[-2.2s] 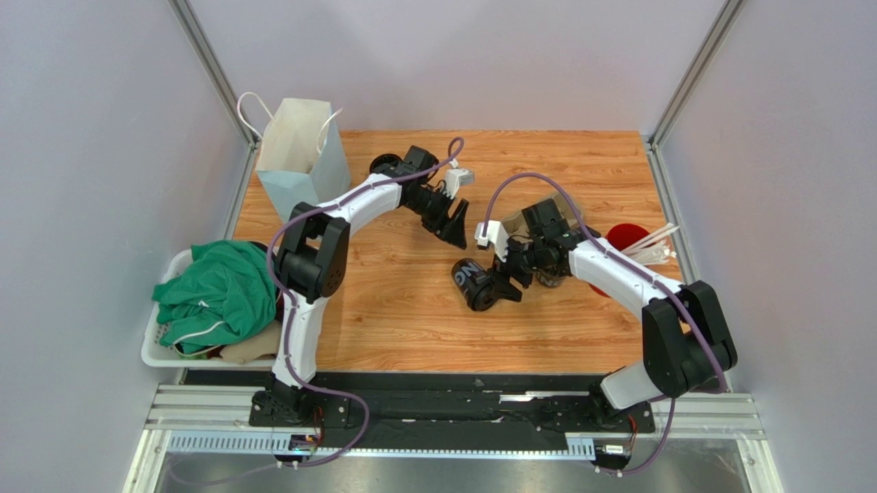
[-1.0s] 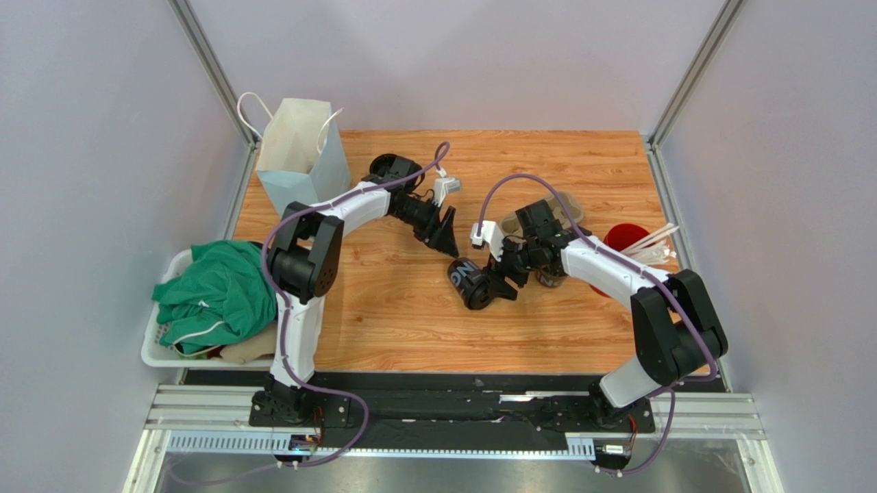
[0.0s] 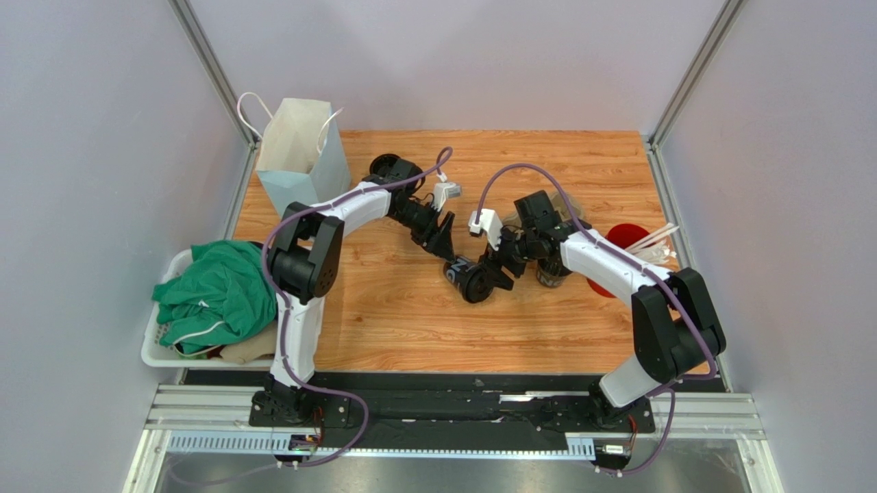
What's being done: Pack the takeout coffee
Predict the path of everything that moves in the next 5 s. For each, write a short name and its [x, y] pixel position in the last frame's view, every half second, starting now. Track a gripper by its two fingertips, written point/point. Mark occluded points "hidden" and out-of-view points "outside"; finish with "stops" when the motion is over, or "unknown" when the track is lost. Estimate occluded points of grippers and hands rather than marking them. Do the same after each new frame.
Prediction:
dark translucent coffee cup: [467, 278] [465, 267] [461, 259] [455, 257] stops
black cup lid: [477, 286] [472, 267] [464, 253] [456, 251] stops
robot's left gripper: [446, 253]/[456, 261] [438, 248]/[449, 257] [433, 246]/[445, 255] [423, 244]/[436, 251] [416, 223]/[430, 232] [415, 231]/[427, 240] [419, 236]/[431, 245] [421, 241]/[433, 250] [429, 245]/[441, 254] [436, 250]/[448, 261] [435, 253]/[447, 264]
robot's right gripper: [485, 284]/[492, 261] [476, 265]/[485, 242] [467, 248]/[476, 226] [460, 246]/[470, 224] [453, 236]/[464, 216] [463, 238]/[475, 224] [458, 245]/[470, 233] stops

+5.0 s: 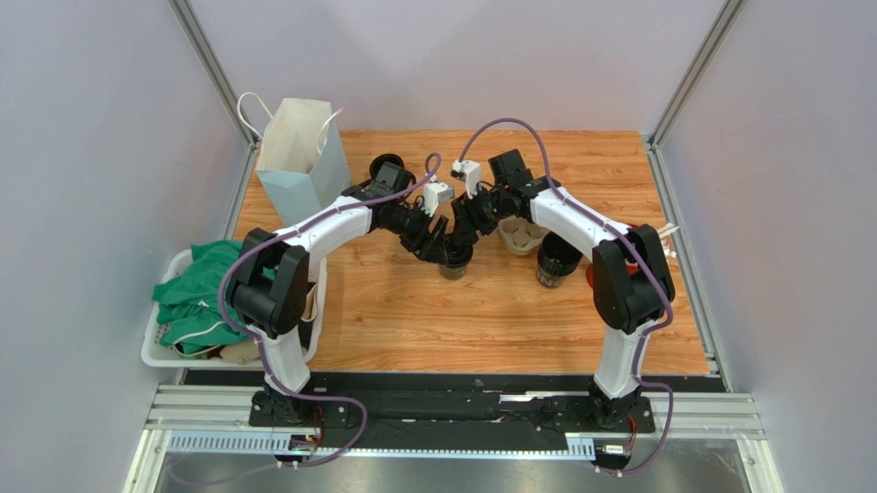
dark translucent coffee cup: [454, 257] [454, 256] [455, 255] [468, 262] [493, 276] [498, 278] [493, 274] [485, 273] [483, 275] [483, 278] [452, 270]
black cup lid: [455, 249] [455, 248] [455, 247] [469, 262] [496, 302] [513, 336] stops
robot's left gripper: [435, 253]/[448, 264] [435, 254]/[447, 265] [434, 253]/[447, 264] [434, 255]/[447, 265] [420, 262]/[435, 271] [423, 243]/[436, 254] [417, 241]/[431, 252] [407, 234]/[421, 244] [388, 227]/[405, 236] [387, 227]/[403, 236] [382, 224]/[399, 232]
robot's right gripper: [453, 243]/[464, 232] [453, 243]/[464, 232] [452, 242]/[464, 229] [455, 246]/[469, 231] [454, 262]/[466, 248] [491, 282]/[502, 255] [505, 286]/[511, 267] [480, 257]/[491, 234] [476, 277]/[484, 255] [491, 263]/[491, 262] [452, 256]/[452, 256]

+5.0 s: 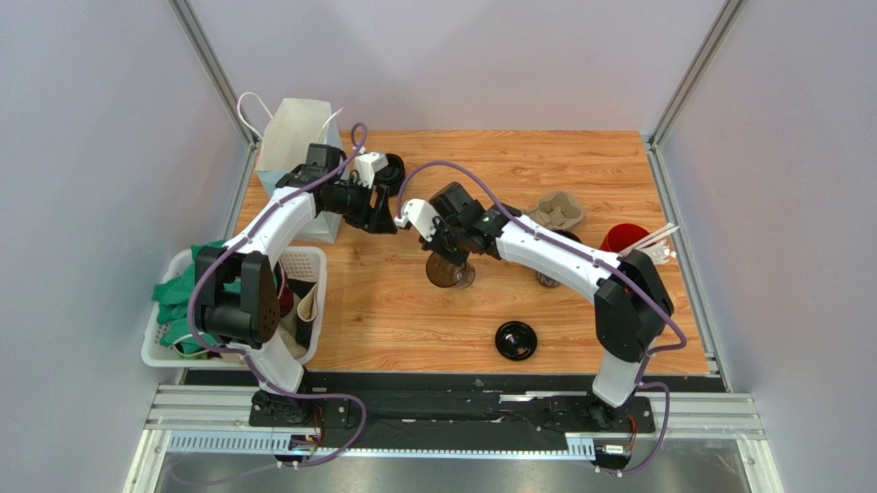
dark translucent coffee cup: [449, 270] [430, 274] stops
black cup lid: [515, 340] [515, 340] [515, 340] [515, 340] [515, 340] [515, 337] [513, 327] [469, 268] [441, 261] stops
robot's left gripper: [379, 223]/[396, 230] [373, 217]/[389, 223] [373, 218]/[389, 225] [373, 219]/[389, 225] [372, 220]/[389, 226] [372, 220]/[389, 226] [372, 219]/[389, 226] [379, 203]/[394, 224] [414, 215]/[414, 261] [428, 239]/[419, 282] [436, 256]/[433, 270]
robot's right gripper: [447, 255]/[447, 255] [428, 260]/[428, 260] [433, 253]/[444, 235] [500, 327]/[501, 305] [513, 363]/[509, 340] [515, 363]/[513, 348] [510, 344]/[509, 342] [470, 290]/[470, 289] [447, 279]/[446, 278] [446, 280]/[446, 278] [452, 274]/[452, 272]

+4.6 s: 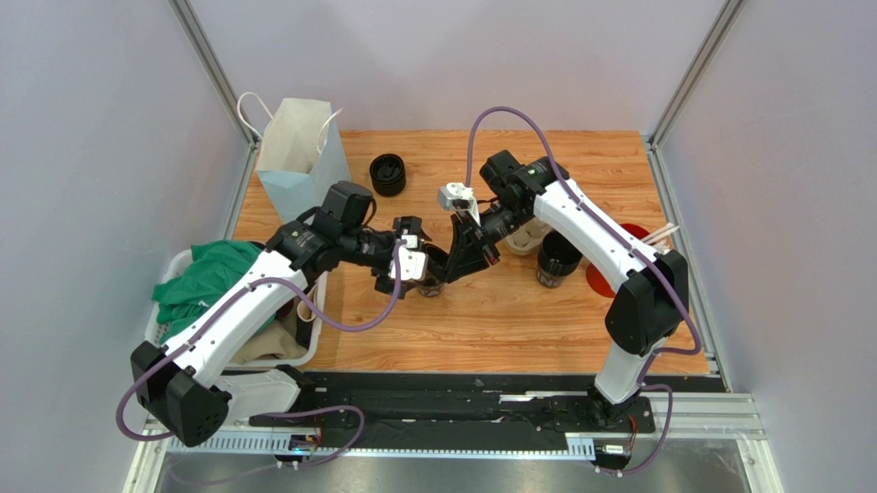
black cup lid: [436, 262] [436, 264] [441, 267] [440, 258] [434, 248] [430, 245] [430, 244] [430, 244] [431, 245] [432, 254] [429, 274]
robot's left gripper: [431, 243]/[422, 284] [436, 255]/[433, 269] [436, 265]/[435, 276] [423, 261]/[424, 267] [428, 251]/[430, 254] [425, 251]/[427, 253] [424, 250]/[426, 251] [424, 250]/[426, 252] [424, 251]/[426, 253] [405, 235]/[413, 241] [378, 223]/[390, 230]
robot's right gripper: [446, 279]/[446, 278] [454, 271]/[453, 270] [468, 250]/[462, 236] [484, 268]/[488, 252] [455, 237]/[464, 221] [446, 243]/[454, 230] [441, 239]/[448, 228] [437, 237]/[444, 226] [441, 233]/[442, 232] [437, 237]/[437, 237] [435, 263]/[435, 262]

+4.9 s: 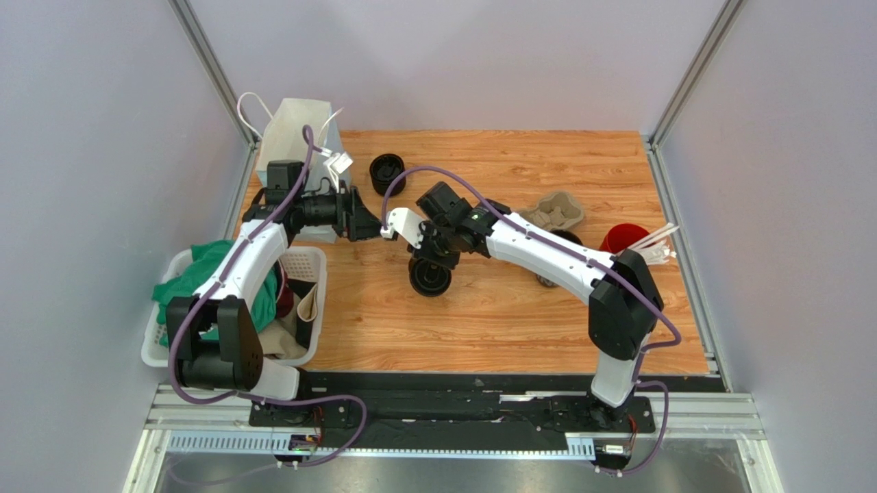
robot's right gripper: [434, 262]/[434, 261] [429, 251]/[429, 250] [429, 248]/[429, 246] [424, 249]/[425, 247] [424, 250]/[424, 248] [424, 248]/[425, 246] [421, 248]/[421, 246] [424, 251]/[424, 249] [425, 252]/[425, 250] [423, 253]/[425, 248] [425, 255]/[429, 243]

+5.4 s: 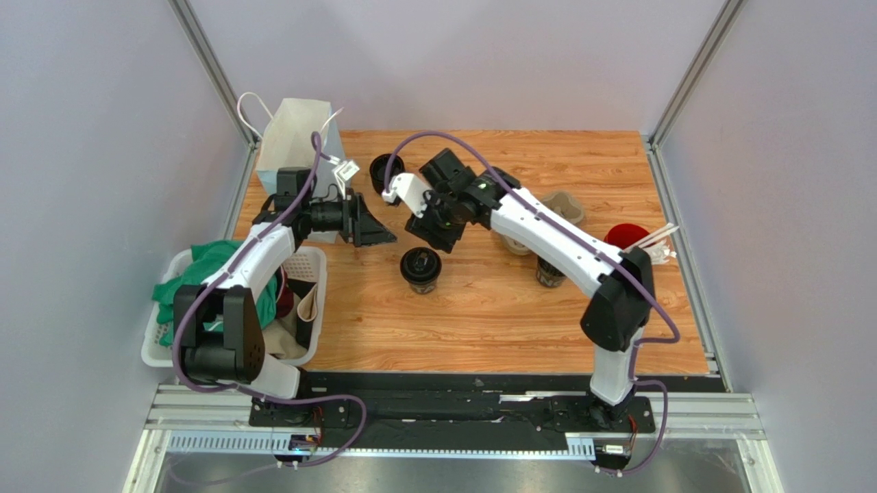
robot's left gripper: [388, 231]/[397, 238] [401, 245]/[414, 253] [406, 253]/[419, 261] [408, 255]/[420, 262] stops
robot's right gripper: [436, 245]/[444, 228] [458, 251]/[467, 234] [453, 254]/[462, 239] [454, 257]/[463, 242] [453, 262]/[461, 249] [445, 249]/[453, 244] [436, 249]/[442, 246] [434, 250]/[440, 247] stops

